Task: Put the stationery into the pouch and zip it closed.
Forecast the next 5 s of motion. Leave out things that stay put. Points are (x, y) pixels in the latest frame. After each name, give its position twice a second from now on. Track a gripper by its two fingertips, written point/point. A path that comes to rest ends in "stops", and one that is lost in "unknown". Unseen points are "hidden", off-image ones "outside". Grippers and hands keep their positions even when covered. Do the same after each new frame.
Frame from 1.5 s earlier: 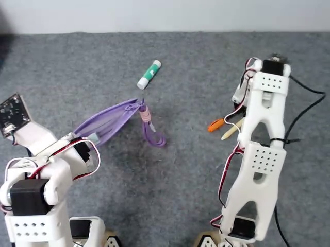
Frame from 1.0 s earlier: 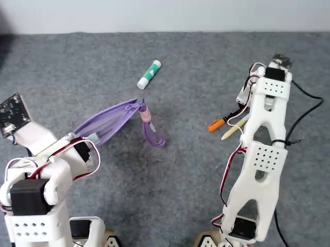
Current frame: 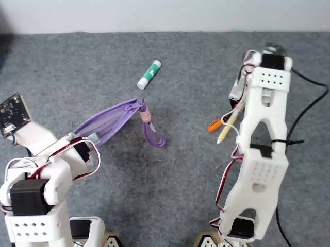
pale yellow pen: (236, 114) (193, 100) (150, 86) (108, 72) (107, 103) (100, 133) (98, 138) stops
right gripper: (238, 105)/(244, 109) (193, 92)/(201, 93) (147, 80)/(157, 77) (102, 67)/(114, 61) (101, 100)/(111, 92) (102, 119)/(117, 101) (163, 105)/(182, 95) (215, 105)/(236, 106) (228, 105)/(246, 110) (232, 105)/(245, 112) (233, 102)/(241, 106)

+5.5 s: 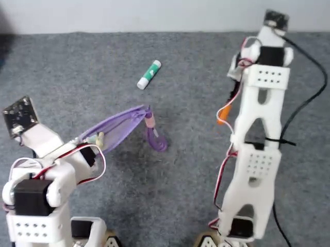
orange and black marker: (235, 93) (188, 95) (156, 111) (160, 127) (147, 129) (124, 122) (105, 118) (105, 127) (105, 135) stops
right gripper: (234, 85)/(241, 89) (185, 85)/(192, 84) (147, 89)/(157, 85) (151, 105)/(160, 100) (139, 110)/(147, 105) (116, 108)/(125, 102) (103, 103)/(111, 96) (128, 84)/(134, 75) (153, 66)/(157, 54) (152, 71)/(161, 61) (146, 74)/(156, 74)

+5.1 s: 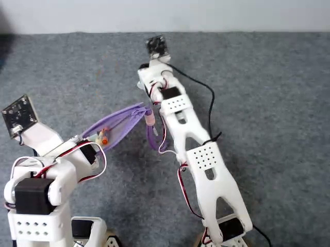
green and white glue stick: (149, 75) (163, 81) (179, 90) (186, 105) (190, 124) (191, 123) (191, 124) (190, 124) (191, 126) (189, 126) (169, 131)
right gripper: (145, 74)/(155, 76) (162, 77)/(171, 80) (176, 83)/(186, 86) (191, 90)/(206, 92) (206, 94)/(224, 95) (195, 97)/(213, 96) (184, 122)/(200, 112) (181, 130)/(193, 118) (183, 128)/(192, 119) (181, 125)/(191, 118) (160, 126)/(171, 121)

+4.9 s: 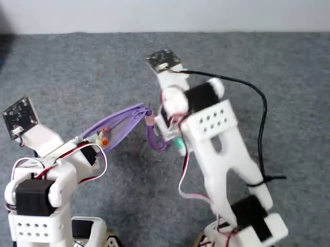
pale yellow pen: (100, 139) (102, 135) (104, 131) (105, 125) (106, 120) (107, 117) stops
orange and black marker: (105, 137) (107, 133) (110, 129) (109, 125) (109, 120) (109, 118) stops
green and white glue stick: (176, 137) (142, 109) (108, 82) (111, 95) (114, 108) (116, 112) (118, 111) stops
purple mesh zipper pouch: (112, 130) (113, 124) (113, 118) (116, 112) (118, 106) (119, 103) stops
left gripper: (89, 142)/(92, 145) (89, 137)/(93, 140) (90, 132)/(93, 135) (91, 125)/(94, 128) (92, 118)/(95, 121) (93, 115)/(96, 118) stops
right gripper: (168, 131)/(177, 126) (132, 107)/(146, 101) (96, 82)/(115, 77) (106, 88)/(127, 77) (116, 94)/(138, 78) (127, 97)/(149, 81) (140, 98)/(159, 87) (149, 99)/(166, 91) (148, 98)/(163, 91) (148, 94)/(162, 89) (151, 91)/(163, 86)

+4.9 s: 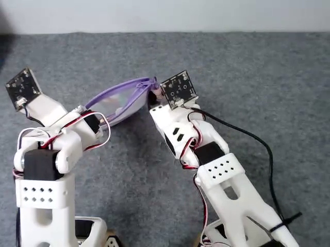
pale yellow pen: (107, 116) (107, 116) (112, 126) (109, 117) (108, 118) (107, 117) (118, 113) (119, 113) (114, 114) (114, 110) (114, 107)
orange and black marker: (109, 117) (109, 117) (118, 122) (120, 119) (113, 121) (114, 124) (120, 121) (121, 120) (116, 120) (114, 117) (113, 113)
green and white glue stick: (119, 110) (119, 110) (120, 110) (122, 113) hidden hidden (118, 103) (116, 104) (111, 104) (114, 101) (117, 98)
purple mesh zipper pouch: (119, 102) (119, 101) (127, 107) (115, 99) (109, 103) (112, 116) (120, 120) (121, 120) (116, 120) (115, 117) (115, 114)
left gripper: (93, 115)/(96, 118) (93, 115)/(96, 118) (77, 125)/(115, 100) (30, 127)/(70, 95) (45, 131)/(82, 104) (48, 119)/(76, 98) (69, 111)/(98, 98) (89, 127)/(121, 122) (104, 138)/(136, 146) (100, 132)/(128, 135) (97, 126)/(120, 125)
right gripper: (151, 92)/(163, 87) (151, 88)/(162, 84) (151, 82)/(161, 74) (141, 67)/(151, 53) (125, 75)/(133, 59) (120, 97)/(127, 81) (132, 109)/(139, 97) (135, 110)/(142, 98) (133, 109)/(141, 97) (135, 108)/(142, 96) (136, 108)/(143, 96)

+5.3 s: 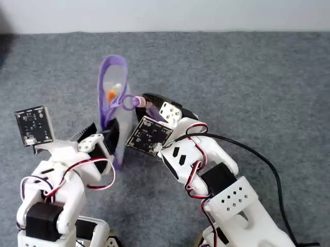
pale yellow pen: (114, 105) (119, 102) (118, 105) (116, 112) (114, 119) (114, 128) (117, 135) (107, 145) (106, 146) hidden hidden
orange and black marker: (112, 111) (114, 106) (113, 110) (110, 117) (107, 124) (107, 133) (110, 143) (102, 150) (101, 151) hidden hidden
green and white glue stick: (119, 96) (125, 93) (124, 95) (123, 99) hidden (114, 156) (111, 169) hidden hidden hidden hidden
purple mesh zipper pouch: (114, 112) (116, 107) (115, 111) (112, 116) (109, 120) (107, 134) (105, 143) (100, 151) (100, 153) (104, 152) (109, 149)
left gripper: (94, 122)/(115, 119) (96, 117)/(113, 115) (96, 116)/(119, 114) (94, 117)/(117, 114) (90, 121)/(104, 116) (86, 128)/(100, 123) (80, 142)/(95, 136) (74, 147)/(108, 146) (76, 143)/(128, 149) (84, 143)/(135, 151) (94, 143)/(139, 153)
right gripper: (137, 107)/(144, 95) (136, 108)/(143, 96) (134, 110)/(140, 97) (133, 108)/(140, 95) (131, 99)/(138, 86) (129, 74)/(136, 60) (128, 57)/(135, 44) (161, 50)/(174, 33) (201, 52)/(212, 37) (237, 63)/(246, 53) (253, 77)/(261, 70)

